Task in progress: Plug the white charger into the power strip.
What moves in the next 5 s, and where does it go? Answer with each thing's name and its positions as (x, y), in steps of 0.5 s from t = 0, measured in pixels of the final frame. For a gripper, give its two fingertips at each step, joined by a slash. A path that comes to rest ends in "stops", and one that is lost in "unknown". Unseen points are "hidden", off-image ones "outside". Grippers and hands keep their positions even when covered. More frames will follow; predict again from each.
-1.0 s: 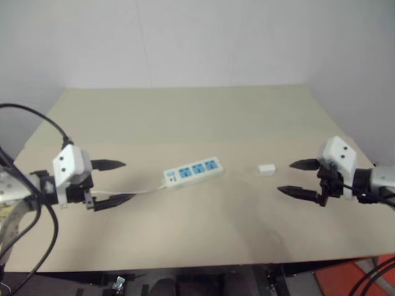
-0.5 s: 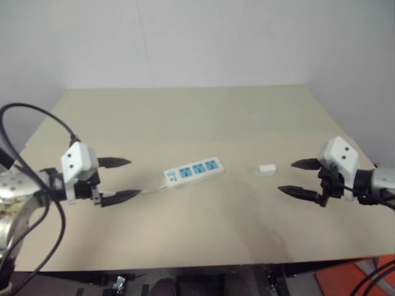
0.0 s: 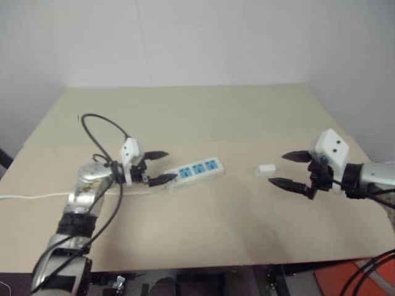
white power strip with blue sockets: (194, 172) (196, 173) (197, 175) (200, 184) (208, 202) (210, 203) (207, 204) (205, 205) stops
white charger: (267, 170) (268, 171) (268, 171) (267, 170) (267, 170) (267, 170) (263, 169) (254, 166) (227, 159) (212, 171) (200, 183)
left gripper: (169, 154)/(178, 175) (180, 166)/(187, 188) (182, 168)/(189, 189) (183, 176)/(190, 197) (192, 190)/(194, 214) (193, 192)/(197, 216) (190, 194)/(194, 218) (188, 194)/(192, 218) stops
right gripper: (281, 157)/(268, 179) (280, 154)/(264, 176) (276, 153)/(261, 175) (270, 148)/(258, 171) (262, 153)/(261, 177) (256, 161)/(262, 182) (253, 164)/(257, 179) (246, 163)/(247, 172) (223, 149)/(218, 156) (208, 161)/(203, 168) (194, 173)/(190, 181)

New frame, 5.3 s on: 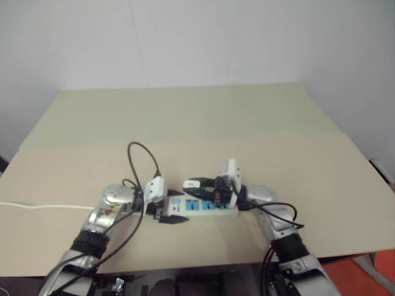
white charger: (192, 189) (191, 190) (189, 192) (189, 192) (190, 193) (190, 194) (191, 197) (191, 199) (190, 199) (193, 198) (195, 198)
right gripper: (186, 181)/(183, 189) (185, 182)/(182, 191) (183, 183)/(180, 193) (183, 183)/(180, 194) (184, 184)/(181, 194) (183, 186)/(180, 195) (185, 189)/(182, 199) (185, 190)/(182, 201) (185, 189)/(182, 203) (193, 188)/(191, 207) (200, 187)/(199, 212)

